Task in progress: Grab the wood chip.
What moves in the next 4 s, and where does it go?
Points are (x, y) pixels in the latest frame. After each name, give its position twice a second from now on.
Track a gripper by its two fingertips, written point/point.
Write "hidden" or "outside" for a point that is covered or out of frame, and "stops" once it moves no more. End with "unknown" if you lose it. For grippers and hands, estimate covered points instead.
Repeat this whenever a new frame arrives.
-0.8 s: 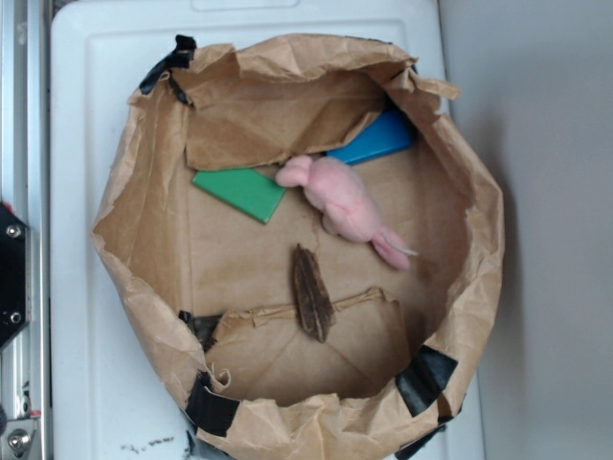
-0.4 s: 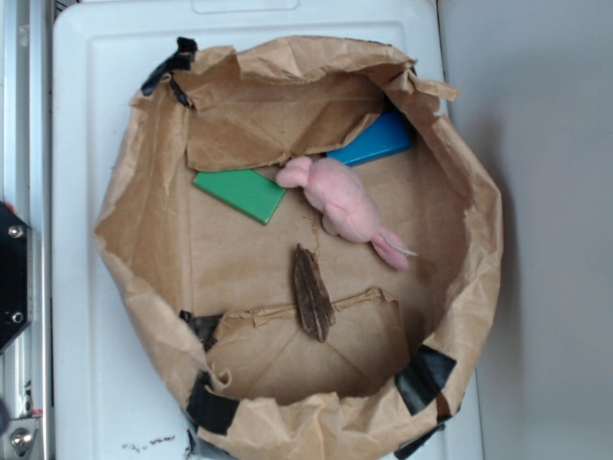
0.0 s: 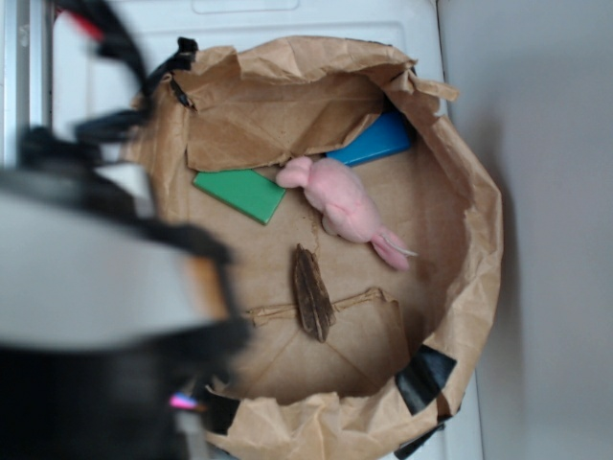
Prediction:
black robot gripper: (110, 273)/(134, 187) (176, 252)/(210, 178) (242, 231)/(287, 169) (308, 210)/(363, 160) (295, 208)/(352, 161) (267, 224)/(325, 177) (270, 295)/(330, 251) (286, 312)/(338, 280) (312, 284)/(361, 255)

